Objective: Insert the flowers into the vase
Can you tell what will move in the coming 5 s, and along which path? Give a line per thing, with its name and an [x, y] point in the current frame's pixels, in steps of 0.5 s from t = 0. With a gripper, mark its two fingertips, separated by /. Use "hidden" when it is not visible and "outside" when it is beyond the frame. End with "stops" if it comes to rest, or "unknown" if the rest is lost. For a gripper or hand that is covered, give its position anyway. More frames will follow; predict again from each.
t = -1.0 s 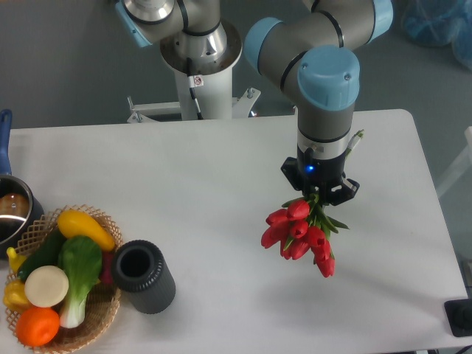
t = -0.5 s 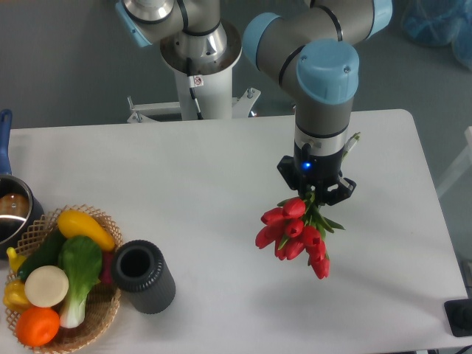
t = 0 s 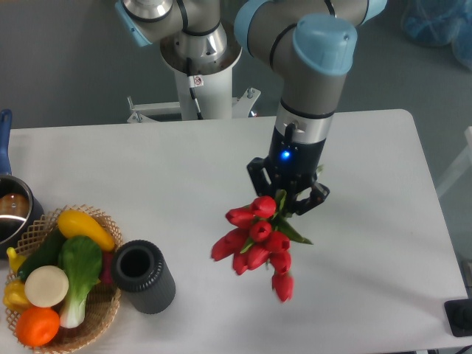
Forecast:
bouquet of red tulips: [268, 231] [215, 246] [161, 245] [123, 233] [106, 235] [98, 248] [90, 261] [92, 269] [105, 270] [119, 271] [126, 269]
dark gray ribbed vase: [144, 277] [144, 277] [144, 277] [144, 277] [144, 277] [144, 277] [144, 277] [146, 275] [149, 272] [153, 269] [155, 265]
gripper: [279, 218]/[279, 218] [225, 240]/[225, 240] [173, 249]/[173, 249] [128, 225]/[128, 225] [117, 243]/[117, 243] [88, 261]/[88, 261] [87, 262]/[87, 262] [103, 268]/[102, 267] [128, 275]/[127, 273] [133, 272]/[130, 268] [134, 267]/[129, 261]

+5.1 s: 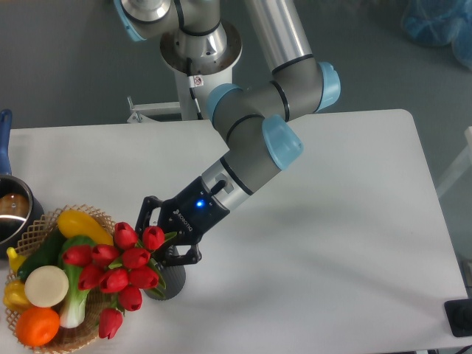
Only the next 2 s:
bouquet of red tulips: [126, 268] [131, 260] [140, 249] stops
gripper: [135, 267]/[129, 259] [142, 267]/[130, 251] [176, 257]/[145, 218] [204, 243]/[169, 208] [275, 213]/[238, 191]

